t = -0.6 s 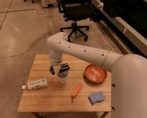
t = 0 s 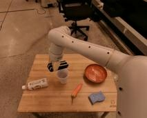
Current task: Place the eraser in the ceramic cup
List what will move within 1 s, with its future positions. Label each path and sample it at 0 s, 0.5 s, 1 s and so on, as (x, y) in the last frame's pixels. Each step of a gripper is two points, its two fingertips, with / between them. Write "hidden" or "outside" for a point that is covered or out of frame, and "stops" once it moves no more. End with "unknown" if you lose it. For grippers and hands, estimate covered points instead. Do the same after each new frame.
black and white striped eraser: (58, 66) (55, 68) (54, 72)
robot's right gripper: (52, 69)/(52, 68) (49, 71)/(48, 70) (51, 77)/(46, 71)

